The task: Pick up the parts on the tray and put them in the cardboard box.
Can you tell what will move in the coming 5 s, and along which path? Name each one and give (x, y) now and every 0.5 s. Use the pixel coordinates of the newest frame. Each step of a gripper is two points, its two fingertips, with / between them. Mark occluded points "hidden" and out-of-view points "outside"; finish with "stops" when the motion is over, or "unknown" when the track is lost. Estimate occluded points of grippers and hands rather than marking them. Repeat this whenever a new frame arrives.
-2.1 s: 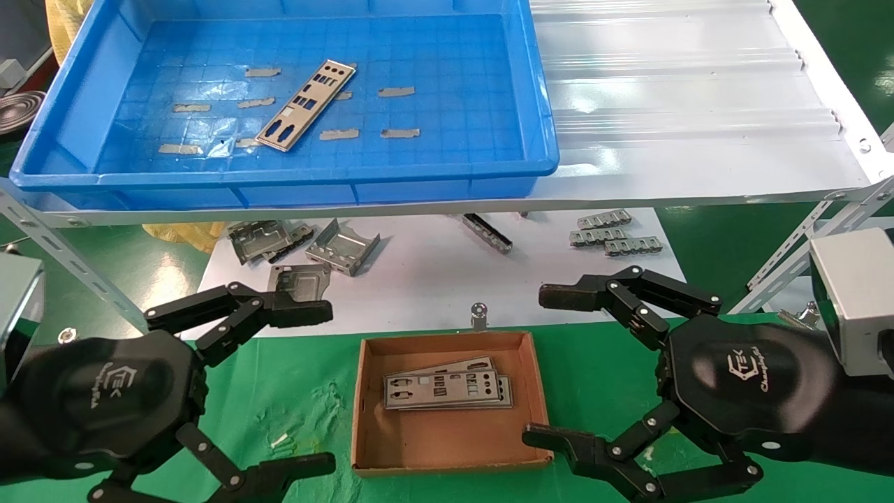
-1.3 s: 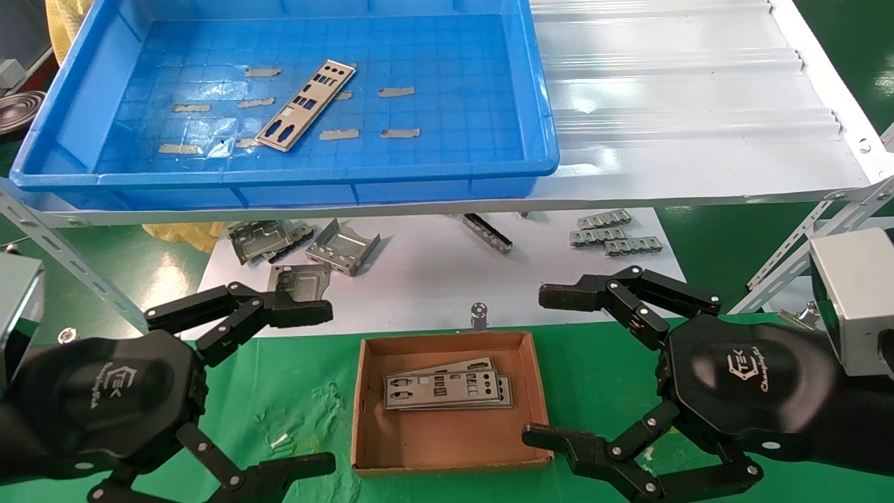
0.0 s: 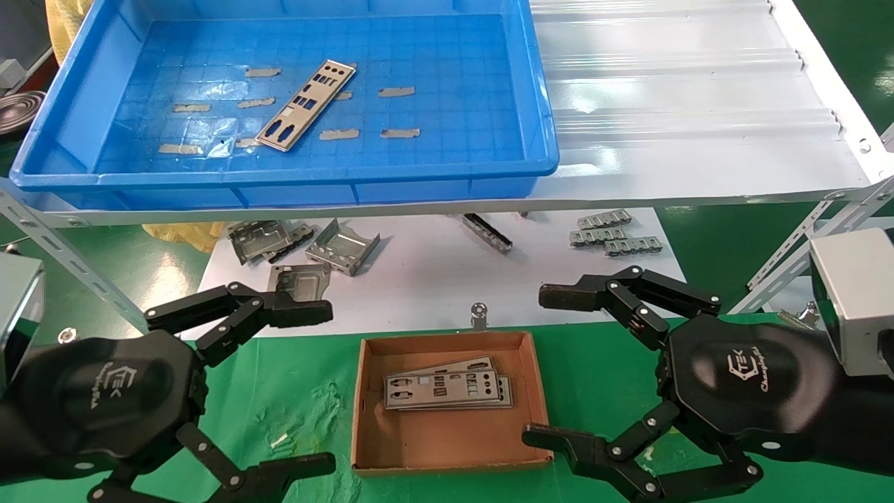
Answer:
robot's left gripper: (323, 449)/(323, 327) (323, 449)/(323, 327) (323, 449)/(323, 327) (323, 449)/(323, 327) (328, 402)/(321, 293) (363, 132)/(323, 77) (366, 74)/(321, 43) (359, 96)/(315, 70) (355, 108)/(311, 82) (350, 113)/(311, 90) (345, 110)/(321, 96)
robot's right gripper: (532, 438)/(538, 298) (530, 436)/(537, 299) (520, 418)/(527, 309) (509, 384)/(513, 333) (508, 364)/(509, 351) (508, 361)/(508, 354) (508, 361)/(508, 354) (508, 363)/(508, 352) (509, 382)/(513, 335) (519, 415)/(526, 311) (530, 435)/(537, 299)

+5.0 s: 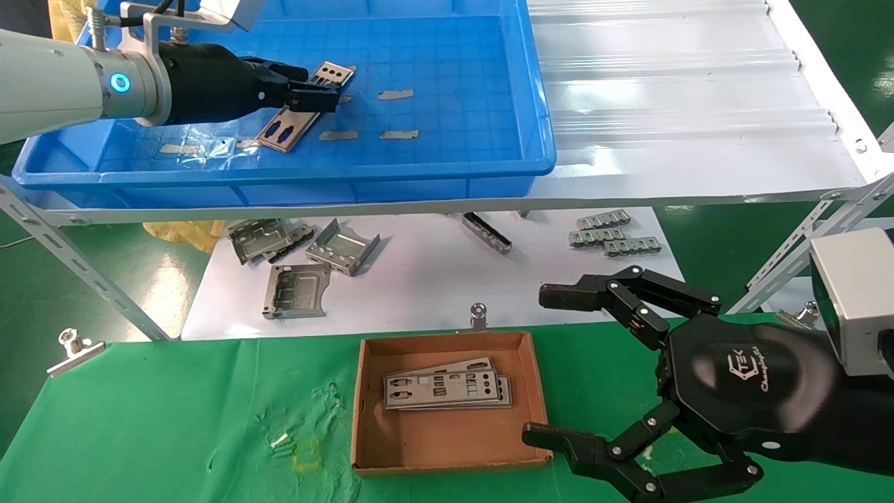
metal I/O shield plate: (306, 108) (303, 99) (295, 66) (324, 162) (354, 259) (382, 324) (409, 340) (436, 355) (447, 362) stops
robot's left gripper: (345, 110)/(321, 96) (342, 93)/(327, 84) (339, 34)/(323, 24) (342, 30)/(329, 13) (371, 188)/(365, 161) (440, 340)/(437, 315) (475, 383)/(474, 361) (469, 383)/(469, 356) (452, 410)/(444, 360) (433, 404)/(417, 345) (423, 398)/(406, 334)

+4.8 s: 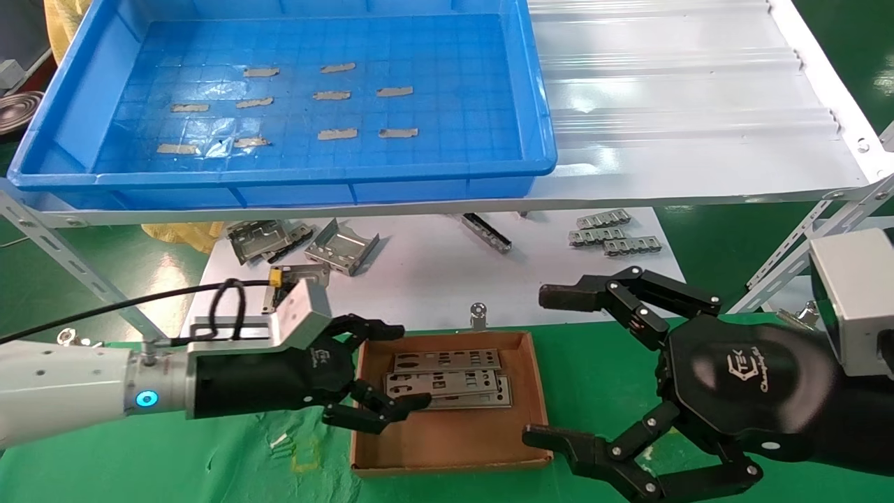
robot's left gripper: (430, 404)/(413, 342) (409, 391)/(393, 323) (384, 390)/(369, 312) (353, 410)/(344, 313) (322, 451)/(322, 328) stops

